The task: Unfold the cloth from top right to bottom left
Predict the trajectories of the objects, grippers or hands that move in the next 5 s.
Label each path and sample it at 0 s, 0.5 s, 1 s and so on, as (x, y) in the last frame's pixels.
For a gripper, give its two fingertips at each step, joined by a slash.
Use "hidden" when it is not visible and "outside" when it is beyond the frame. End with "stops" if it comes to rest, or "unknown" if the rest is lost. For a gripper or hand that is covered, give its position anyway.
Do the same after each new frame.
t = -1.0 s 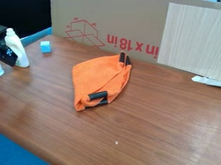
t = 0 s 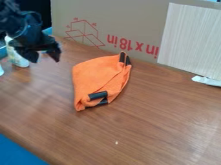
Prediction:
orange cloth with black tape: (100, 79) (100, 79) (100, 79) (100, 79) (100, 79) (100, 79) (101, 79) (100, 79) (96, 78) (86, 79) (71, 82)
black robot gripper: (36, 63)/(58, 62) (66, 59)/(89, 57) (94, 55)/(117, 52) (107, 59)/(130, 56) (114, 62)/(136, 59) (115, 59)/(130, 57) (115, 55)/(124, 55) (100, 53)/(104, 51) (74, 52)/(77, 49) (47, 55)/(50, 52) (19, 62)/(22, 59)

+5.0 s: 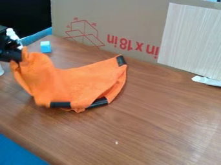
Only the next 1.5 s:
orange cloth with black tape: (71, 82) (59, 86) (56, 87) (56, 87)
black robot gripper: (19, 62)/(22, 59) (7, 69)/(11, 65) (0, 73)/(8, 68) (4, 60)/(27, 57)

